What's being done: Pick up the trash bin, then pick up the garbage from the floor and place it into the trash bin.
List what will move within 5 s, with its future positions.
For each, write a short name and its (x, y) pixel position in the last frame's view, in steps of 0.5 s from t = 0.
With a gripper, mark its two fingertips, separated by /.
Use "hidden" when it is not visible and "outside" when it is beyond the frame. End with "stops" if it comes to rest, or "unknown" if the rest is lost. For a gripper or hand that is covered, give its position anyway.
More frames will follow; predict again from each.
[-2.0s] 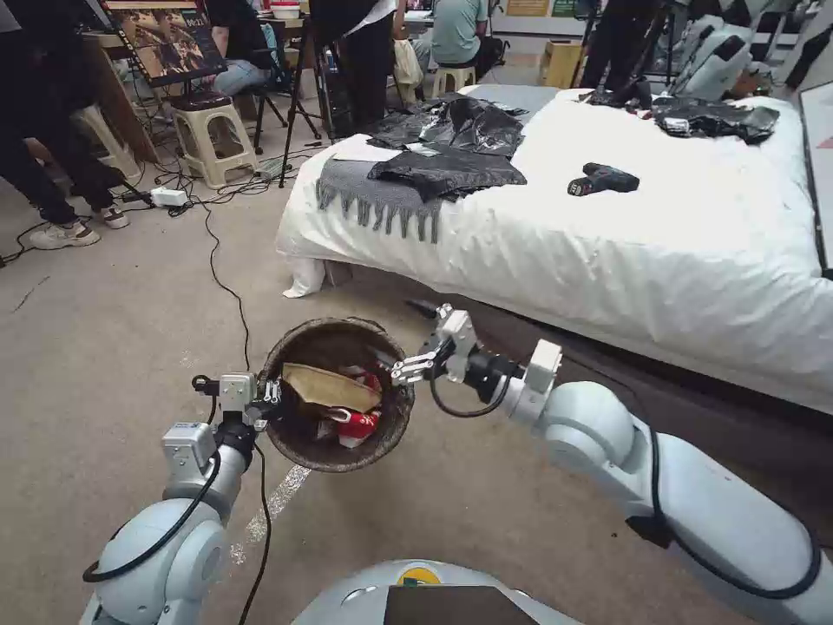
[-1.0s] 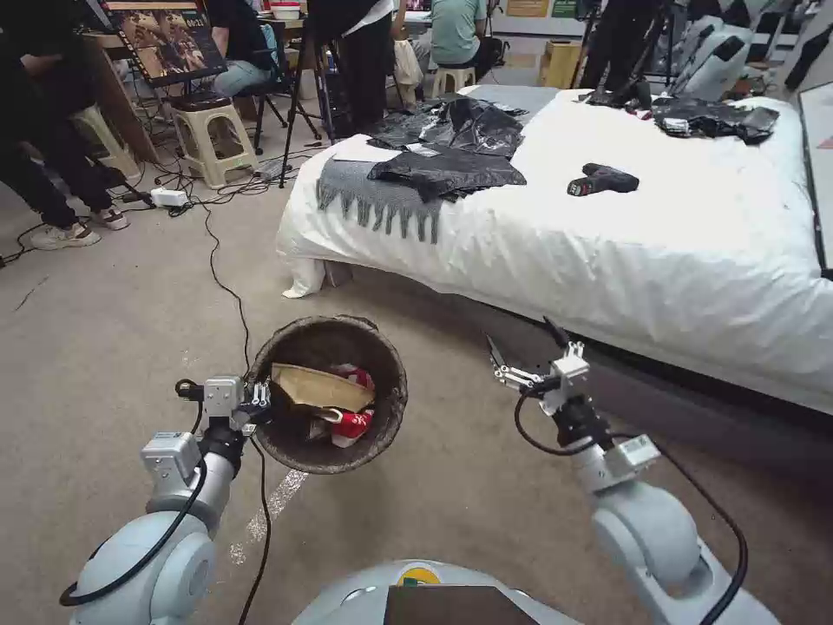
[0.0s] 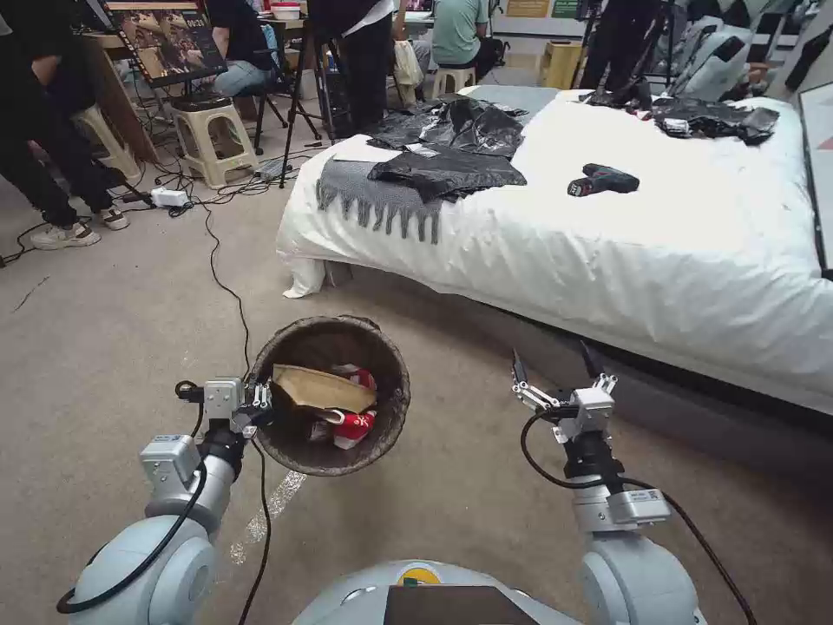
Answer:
dark brown trash bin: (331, 396) (331, 396) (327, 396) (327, 396) (327, 396) (326, 396) (325, 396) (325, 399) (326, 409) (327, 419) (328, 426)
robot's left gripper: (270, 362)/(272, 362) (269, 362)/(271, 362) (266, 362)/(268, 362) (265, 362)/(267, 362) (265, 362)/(267, 362) (265, 362)/(267, 362) (264, 362)/(267, 362) (263, 362)/(266, 362) (266, 374)/(268, 374) (270, 391)/(273, 391) (271, 399)/(273, 398)
robot's right gripper: (578, 345)/(515, 352) (585, 348)/(522, 353) (595, 352)/(533, 357) (590, 351)/(529, 357) (590, 351)/(529, 357) (589, 349)/(528, 355) (590, 349)/(529, 354) (594, 345)/(533, 351) (595, 344)/(533, 350) (592, 344)/(531, 350) (587, 343)/(527, 350)

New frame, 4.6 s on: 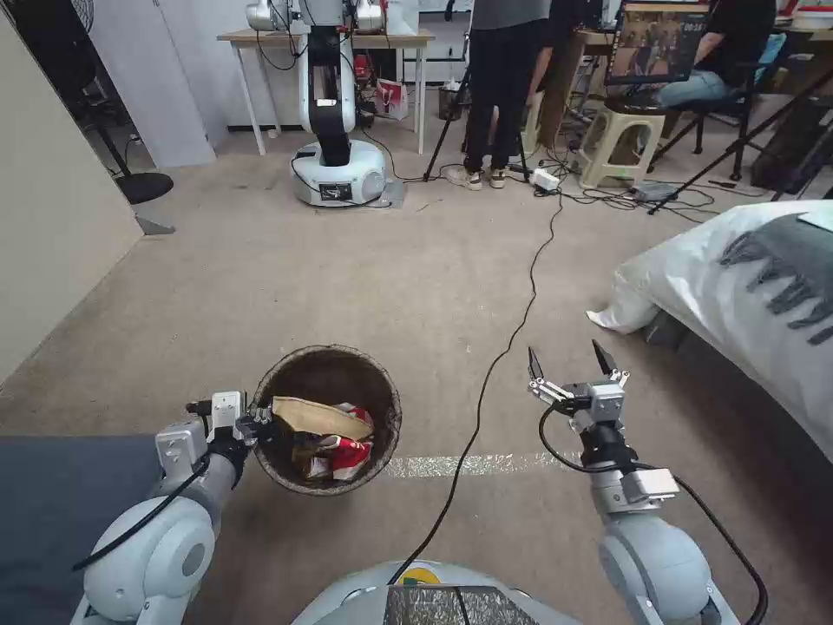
dark brown trash bin: (327, 421) (329, 428) (331, 435) (333, 441) stops
robot's left gripper: (270, 393)/(273, 393) (273, 402)/(275, 402) (277, 412)/(279, 411) (283, 420)/(285, 420) (287, 424)/(289, 424) (288, 426)/(289, 426) (288, 427)/(291, 426) (276, 425)/(305, 417) (260, 425)/(307, 413) (245, 410)/(295, 398) (193, 360)/(257, 350)

